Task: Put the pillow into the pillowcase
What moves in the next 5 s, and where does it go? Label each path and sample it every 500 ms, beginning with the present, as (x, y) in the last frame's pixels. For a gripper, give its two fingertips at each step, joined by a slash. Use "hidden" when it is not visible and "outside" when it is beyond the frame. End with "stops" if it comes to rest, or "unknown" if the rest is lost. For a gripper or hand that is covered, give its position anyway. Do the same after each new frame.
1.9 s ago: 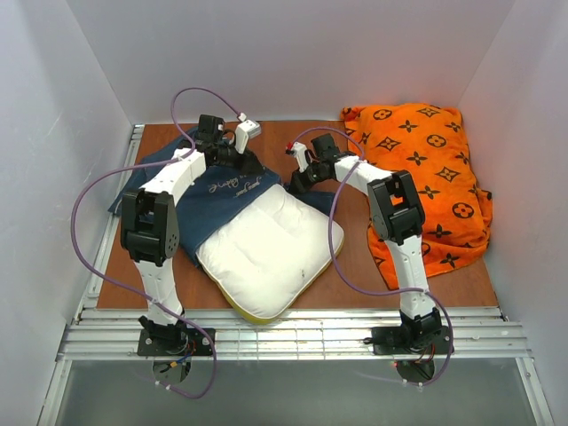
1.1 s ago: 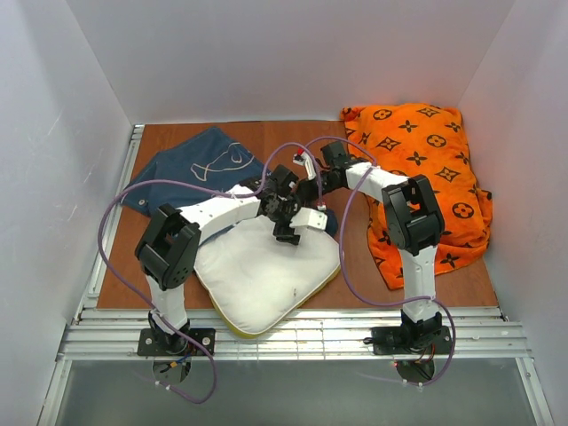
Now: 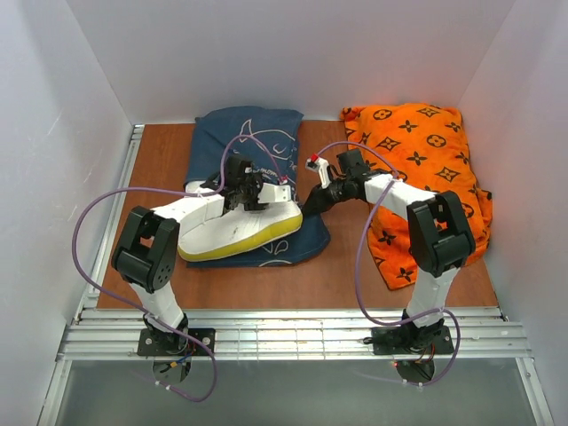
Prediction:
white pillow with yellow edge: (241, 217) (243, 214) (243, 214) (247, 210) (264, 191) (268, 194) (259, 192) (262, 192) (264, 191) stops
dark blue embroidered pillowcase: (251, 187) (256, 187) (256, 187) (257, 187) (264, 186) (265, 189) (239, 184) (227, 184) stops
left gripper: (246, 210)/(266, 209) (191, 181)/(194, 166) (175, 201)/(169, 183) (180, 210)/(172, 193) (190, 210)/(183, 196) (204, 199)/(202, 186) (214, 214)/(216, 207) (230, 231)/(237, 225) (255, 240)/(261, 232) (216, 207)/(220, 193) (215, 233)/(226, 221)
right gripper: (301, 209)/(307, 217) (301, 212)/(309, 221) (209, 196)/(228, 209) (214, 220)/(233, 228) (242, 182)/(259, 187) (248, 183)/(265, 186) (245, 190)/(258, 197) (258, 188)/(265, 200) (289, 188)/(295, 201) (275, 219)/(287, 234) (277, 225)/(287, 240)

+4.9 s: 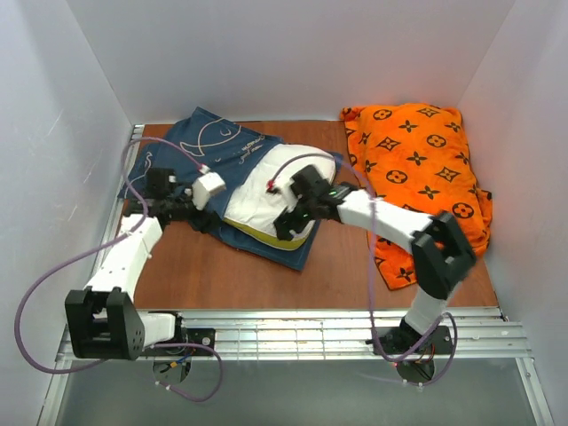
white pillow with yellow edge: (266, 188) (269, 184) (271, 179) (273, 175) (260, 184) (247, 191) (239, 187) (240, 187) (242, 189) (243, 190) (247, 192)
dark blue embroidered pillowcase: (227, 184) (229, 182) (231, 180) (233, 178) (226, 178) (220, 179) (215, 175) (213, 175) (212, 175) (211, 176) (215, 180)
left gripper: (211, 234)/(222, 222) (231, 226)/(244, 216) (251, 218)/(267, 210) (265, 210)/(285, 203) (252, 207)/(270, 194) (238, 201)/(253, 185) (219, 187)/(232, 176) (226, 189)/(236, 179) (238, 195)/(246, 186) (249, 201)/(255, 192) (256, 199)/(268, 182)
right gripper: (274, 225)/(285, 241) (288, 225)/(297, 238) (301, 225)/(309, 235) (312, 225)/(319, 233) (311, 207)/(316, 215) (307, 195)/(311, 203) (292, 209)/(297, 215) (286, 210)/(292, 216) (281, 208)/(288, 213) (280, 204)/(288, 208) (299, 217)/(303, 224)

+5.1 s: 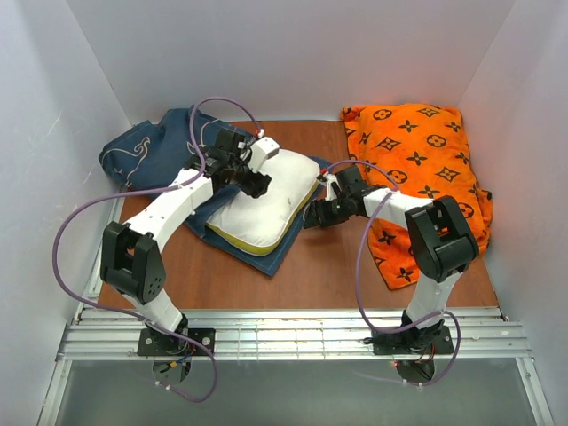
dark blue embroidered pillowcase: (217, 181) (217, 181) (217, 181) (215, 179) (215, 179) (219, 183) (219, 184) (220, 185) (222, 191) stops
left gripper: (257, 198)/(271, 179) (267, 249)/(284, 239) (272, 273)/(290, 267) (279, 273)/(297, 267) (286, 258)/(304, 248) (290, 244)/(307, 231) (291, 229)/(304, 215) (290, 221)/(301, 205) (288, 220)/(297, 203) (286, 223)/(294, 204) (283, 220)/(291, 199)
right gripper: (303, 221)/(305, 229) (304, 213)/(309, 221) (305, 228)/(313, 235) (308, 228)/(316, 236) (311, 222)/(318, 230) (311, 222)/(318, 229) (313, 223)/(319, 230) (312, 220)/(318, 227) (301, 208)/(309, 214) (300, 218)/(307, 224) (304, 229)/(311, 237)

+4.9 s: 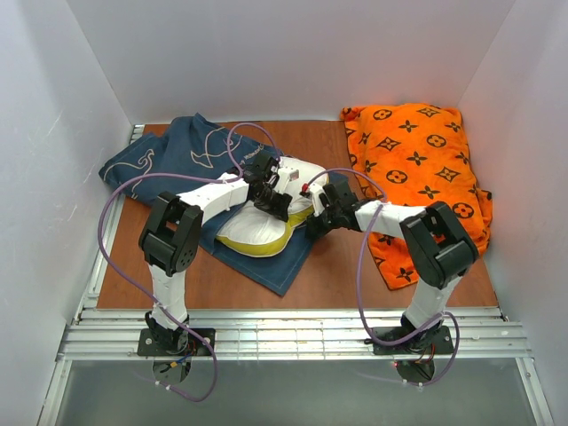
white pillow with yellow edge: (254, 198) (240, 188) (226, 177) (217, 171) (210, 167) (215, 167) (256, 184) (259, 186) (251, 183) (246, 181) (242, 183)
dark blue embroidered pillowcase: (220, 193) (216, 184) (206, 177) (199, 173) (195, 171) (197, 171) (230, 188) (233, 190) (226, 187) (222, 185) (220, 187)
left gripper: (285, 221)/(292, 200) (274, 213)/(283, 195) (256, 203)/(265, 186) (242, 197)/(251, 180) (228, 207)/(236, 191) (242, 200)/(250, 186) (286, 207)/(296, 191) (287, 204)/(298, 188) (277, 198)/(288, 181) (267, 194)/(278, 178) (264, 198)/(274, 179)
right gripper: (305, 231)/(312, 239) (296, 214)/(304, 223) (288, 209)/(295, 218) (282, 204)/(289, 212) (280, 202)/(286, 210) (308, 222)/(311, 234) (314, 225)/(318, 233) (308, 218)/(314, 225) (301, 210)/(307, 217) (298, 205)/(304, 212) (292, 212)/(299, 218)

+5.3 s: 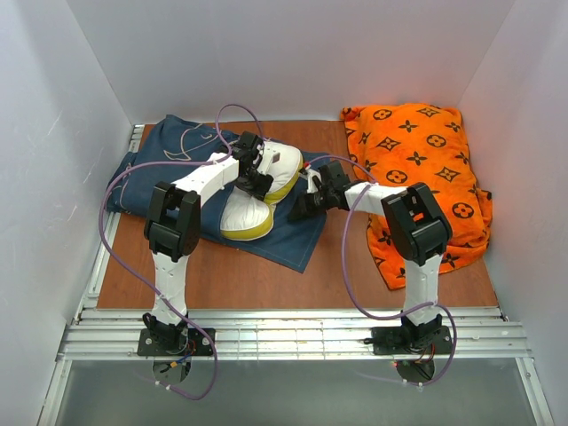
white pillow with yellow edge: (240, 185) (239, 185) (239, 185) (239, 184) (239, 184) (239, 184) (239, 185) (240, 186) (240, 186) (242, 187) (254, 193)
dark blue embroidered pillowcase: (219, 188) (218, 188) (215, 185) (215, 185) (215, 185) (216, 185) (216, 185) (216, 185) (216, 185) (217, 184) (226, 179)
left gripper: (263, 200)/(272, 179) (261, 194)/(268, 171) (240, 179)/(247, 159) (238, 179)/(248, 162) (248, 181)/(259, 165) (277, 180)/(286, 161) (271, 190)/(281, 172) (255, 202)/(268, 187) (234, 203)/(247, 188) (227, 194)/(240, 180) (271, 199)/(279, 186)
right gripper: (288, 217)/(296, 221) (277, 208)/(283, 215) (279, 203)/(283, 214) (278, 204)/(281, 214) (278, 204)/(281, 215) (278, 204)/(282, 215) (279, 207)/(283, 217) (279, 210)/(283, 219) (279, 210)/(282, 220) (280, 210)/(284, 220) (286, 209)/(291, 221)

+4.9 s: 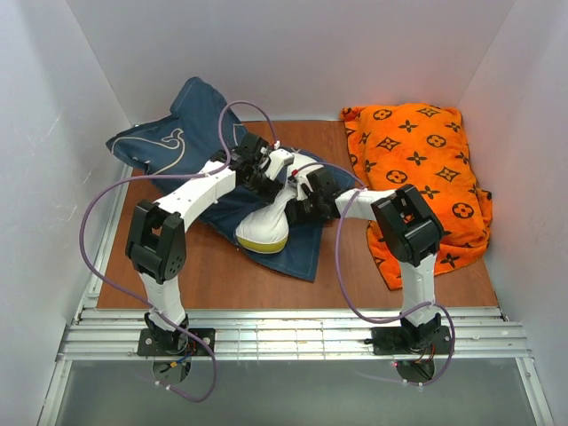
white pillow with yellow edge: (254, 194) (253, 185) (255, 188) (256, 188) (254, 183) (251, 180) (246, 180) (249, 177) (257, 176) (255, 182) (250, 195)
dark blue embroidered pillowcase: (225, 178) (231, 190) (232, 190) (233, 190) (232, 188) (229, 187) (225, 185) (228, 183) (235, 183) (232, 187) (223, 198)
left gripper: (274, 201)/(282, 188) (254, 191)/(259, 174) (246, 203)/(251, 185) (225, 240)/(237, 226) (206, 267)/(223, 256) (228, 255)/(237, 238) (272, 245)/(275, 234) (237, 268)/(247, 247) (212, 258)/(225, 242) (227, 248)/(233, 224) (239, 255)/(243, 237)
right gripper: (286, 211)/(290, 223) (289, 194)/(293, 208) (301, 216)/(306, 229) (288, 233)/(299, 236) (280, 223)/(289, 225) (273, 217)/(281, 220) (264, 219)/(272, 222) (271, 217)/(279, 220) (280, 208)/(289, 212) (280, 216)/(289, 220) (276, 231)/(286, 234)

